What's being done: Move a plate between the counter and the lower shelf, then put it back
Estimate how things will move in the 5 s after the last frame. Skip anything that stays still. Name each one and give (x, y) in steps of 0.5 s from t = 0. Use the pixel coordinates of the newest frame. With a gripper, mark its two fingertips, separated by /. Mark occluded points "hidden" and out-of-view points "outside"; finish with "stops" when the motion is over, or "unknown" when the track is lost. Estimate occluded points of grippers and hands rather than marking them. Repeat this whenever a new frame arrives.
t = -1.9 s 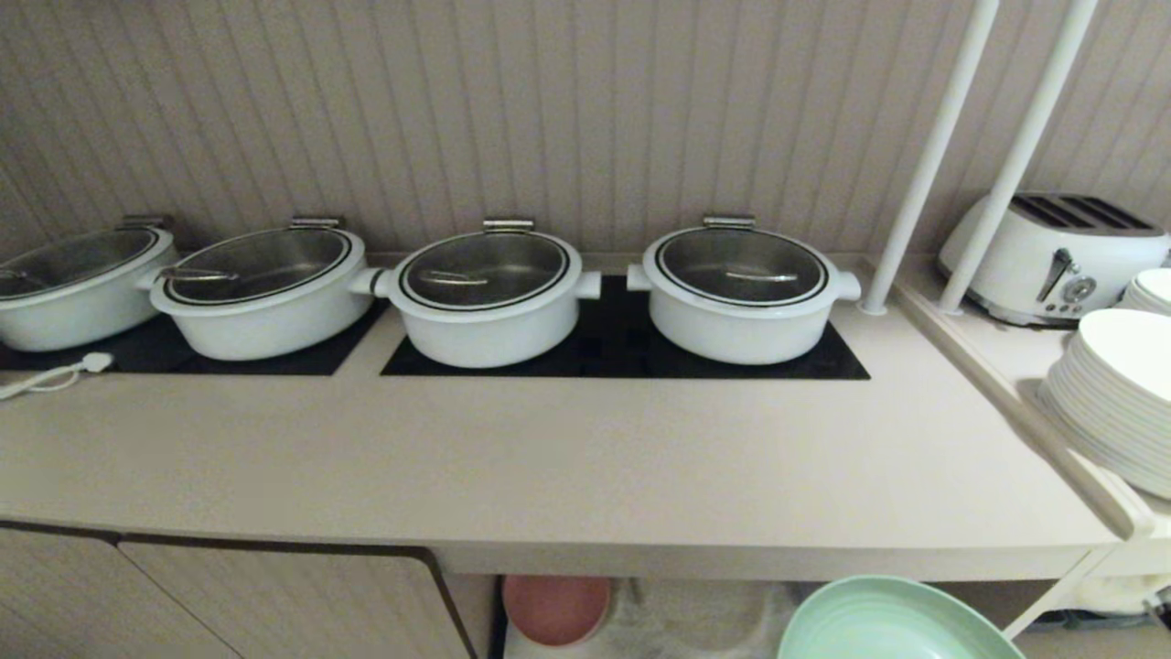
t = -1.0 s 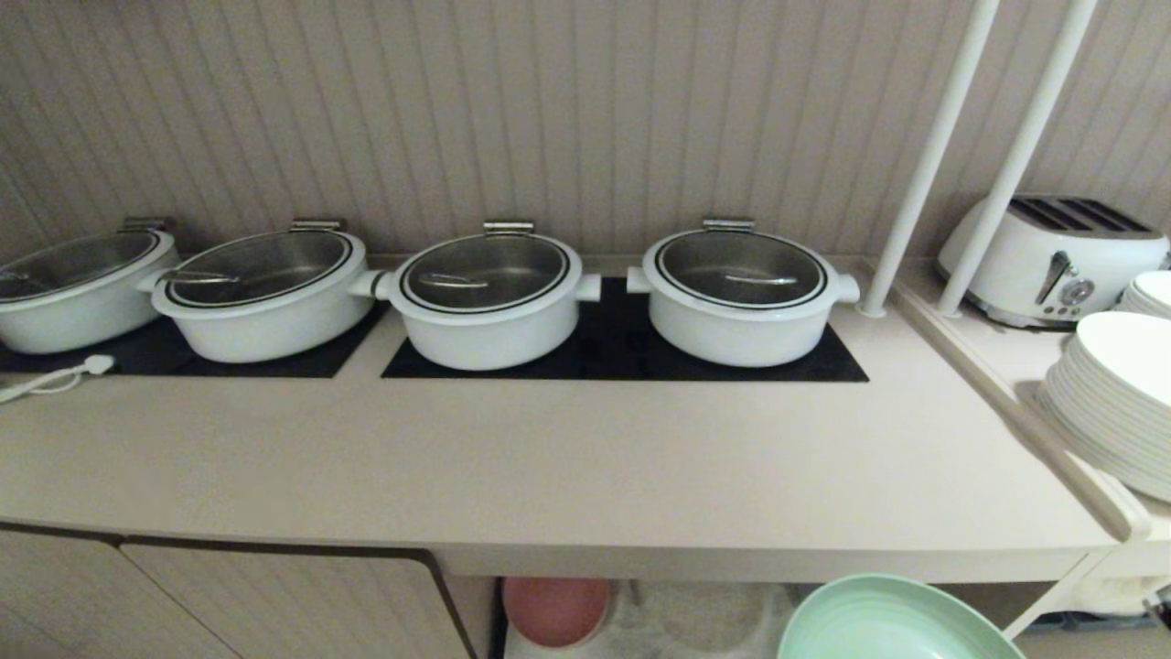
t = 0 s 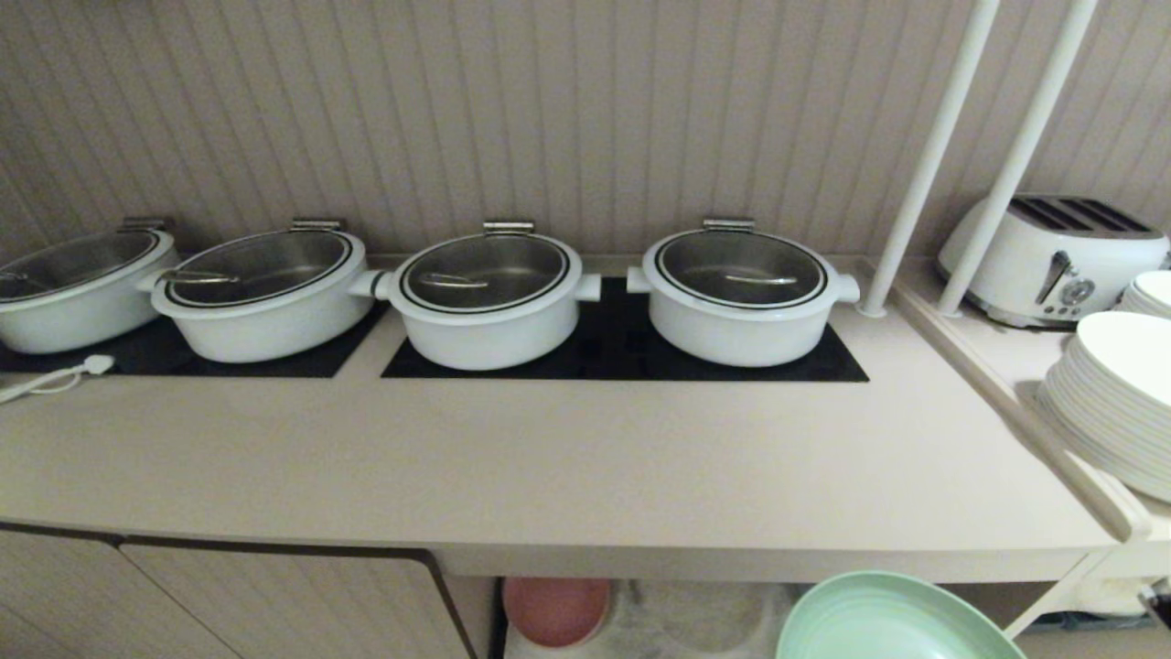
mint green plate: (908, 657) (903, 657) (886, 637) (850, 584) (786, 509) (736, 456) (720, 448) stops
robot's right gripper: outside outside (999, 640)/(1003, 640) (942, 572)/(945, 572) (863, 488)/(866, 488) (801, 439)/(804, 440) (787, 440)/(790, 441) (785, 441)/(787, 441) (784, 443)/(787, 444) (773, 440)/(798, 447) (761, 427)/(812, 440)

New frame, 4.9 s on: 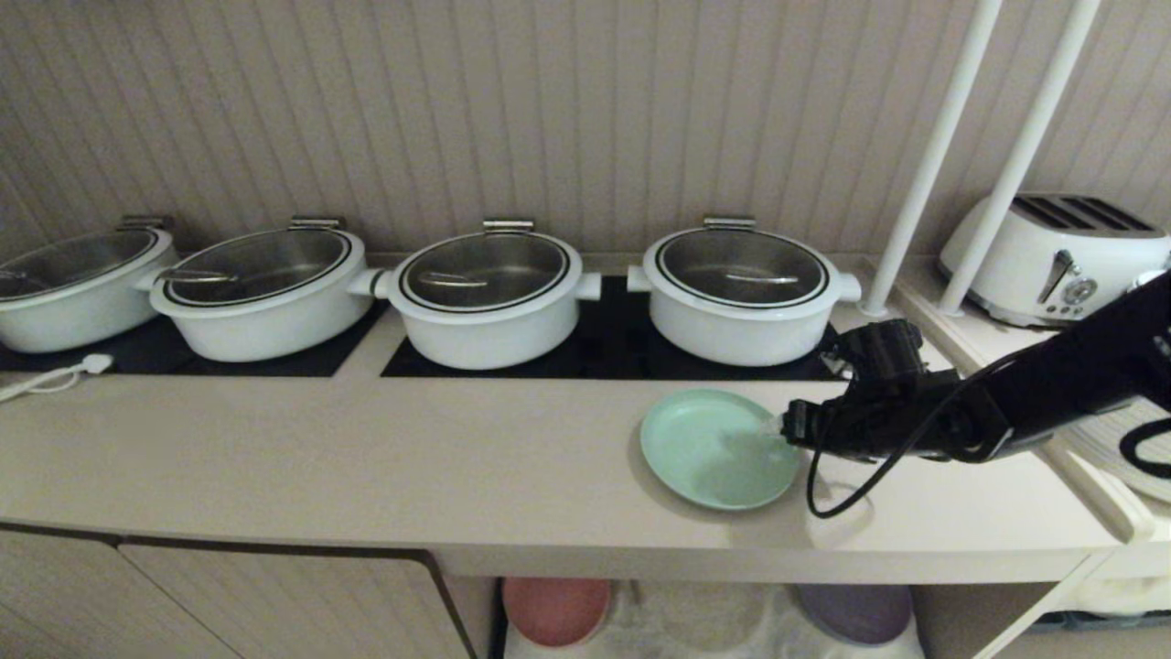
robot's right gripper: (763, 432)/(809, 444) (761, 419)/(820, 433) (771, 410)/(837, 425) (804, 415)/(854, 424) (878, 436)/(881, 436) (951, 476)/(954, 477) (1035, 553)/(1039, 553) (1104, 608)/(1108, 609) outside outside outside

